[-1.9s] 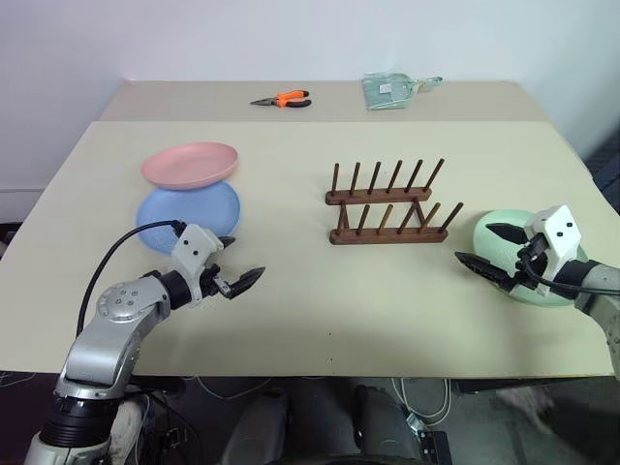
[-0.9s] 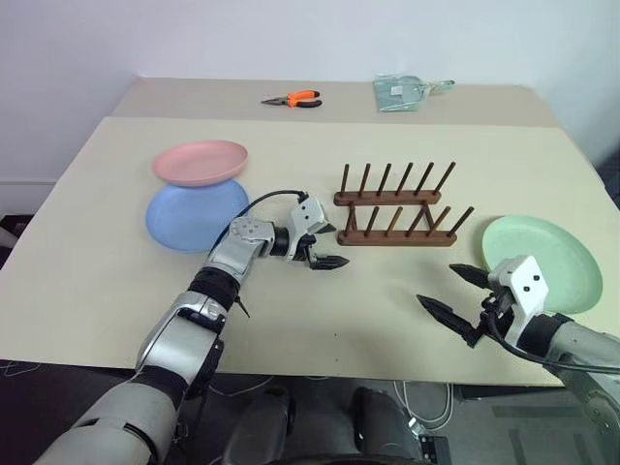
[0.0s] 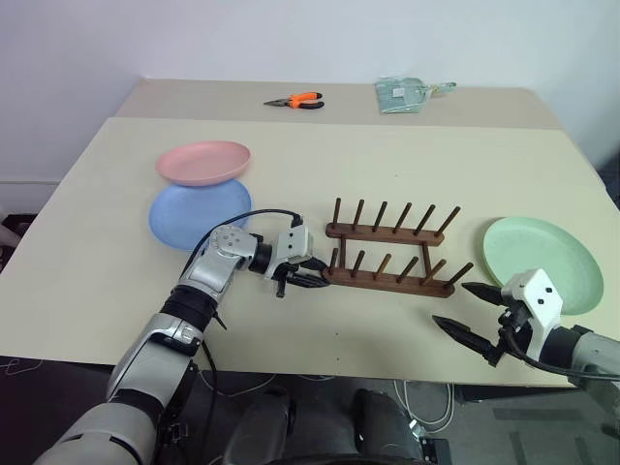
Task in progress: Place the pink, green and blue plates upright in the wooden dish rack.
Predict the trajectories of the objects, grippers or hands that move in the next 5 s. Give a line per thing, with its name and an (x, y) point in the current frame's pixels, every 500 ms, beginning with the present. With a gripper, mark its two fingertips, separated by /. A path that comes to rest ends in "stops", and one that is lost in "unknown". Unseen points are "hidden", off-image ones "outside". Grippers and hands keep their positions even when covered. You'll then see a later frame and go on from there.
wooden dish rack: (389, 252) (379, 251) (379, 235) (379, 220) (380, 207) stops
pink plate: (203, 163) (190, 168) (188, 168) (186, 168) (185, 167) (194, 150) (262, 109) (396, 84) (449, 78) (462, 109) (451, 126)
green plate: (543, 265) (529, 257) (527, 256) (524, 255) stops
blue plate: (201, 214) (189, 219) (187, 219) (185, 219) (184, 219) (183, 219) (183, 214) stops
left gripper: (330, 284)/(329, 269) (302, 297)/(299, 292) (254, 244)/(244, 249) (205, 191)/(189, 206) (160, 162)/(150, 178) (172, 174)/(166, 183) (227, 144)/(220, 151) (320, 127)/(311, 126) (308, 177)/(289, 163) (321, 238)/(302, 210) (331, 254)/(314, 223)
right gripper: (432, 316)/(461, 284) (437, 313)/(444, 309) (416, 298)/(430, 284) (396, 283)/(417, 260) (381, 270)/(407, 239) (388, 265)/(418, 236) (395, 202)/(426, 156) (372, 180)/(381, 138) (431, 131)/(438, 116) (456, 132)/(463, 130) (456, 139)/(463, 137)

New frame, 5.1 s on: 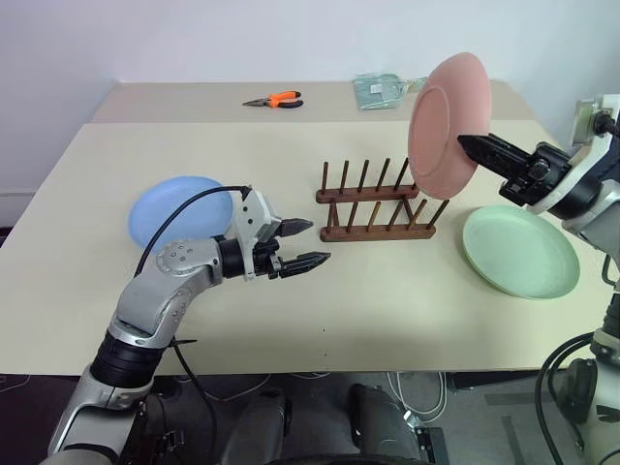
wooden dish rack: (380, 207) (380, 207) (382, 207) (380, 207) (377, 206) (377, 206) (371, 205) (369, 205) (369, 205) (369, 205) (363, 205)
pink plate: (449, 126) (447, 161) (445, 172) (439, 171) (436, 171) (436, 171) (428, 168) (426, 168) (426, 168) (426, 168) (419, 166)
green plate: (521, 252) (521, 252) (525, 254) (521, 246) (556, 48) (380, 95) (380, 146) (381, 169) (381, 169) (381, 169) (374, 167)
blue plate: (181, 214) (181, 214) (185, 214) (183, 216) (179, 218) (180, 217) (173, 219) (170, 220) (175, 210) (186, 185) (263, 134)
left gripper: (331, 255)/(314, 224) (333, 256)/(316, 226) (336, 259)/(318, 229) (342, 264)/(325, 232) (340, 264)/(325, 232) (294, 256)/(277, 228) (286, 244)/(263, 215) (214, 219)/(187, 206) (127, 198)/(110, 207) (138, 188)/(133, 195) (211, 119)/(200, 126)
right gripper: (457, 138)/(464, 136) (458, 141)/(466, 139) (512, 208)/(538, 195) (475, 262)/(484, 254) (538, 37)/(567, 33) (379, 64)/(389, 63) (384, 95)/(407, 86) (357, 140)/(390, 103) (301, 231)/(316, 168) (296, 249)/(305, 192) (273, 214)/(273, 171)

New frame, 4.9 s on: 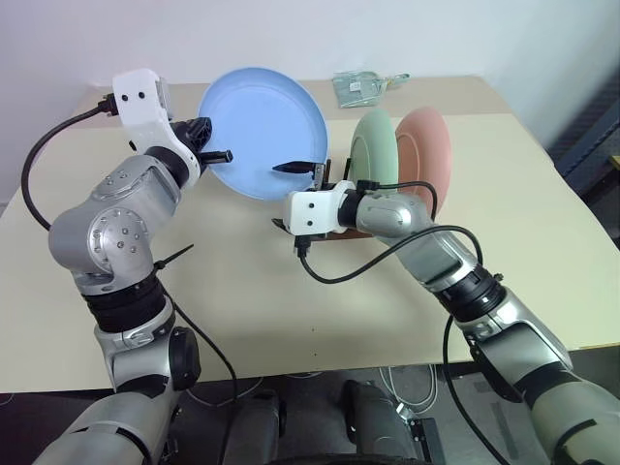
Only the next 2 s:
blue plate: (263, 134) (267, 134) (272, 70) (327, 132) (325, 165)
left gripper: (209, 122)/(204, 128) (220, 106)/(181, 119) (206, 200)/(161, 189) (275, 251)/(243, 220) (285, 258)/(255, 226)
right gripper: (271, 219)/(272, 168) (279, 194)/(276, 185) (265, 111)/(280, 107) (313, 132)/(327, 129) (307, 143)/(338, 132)

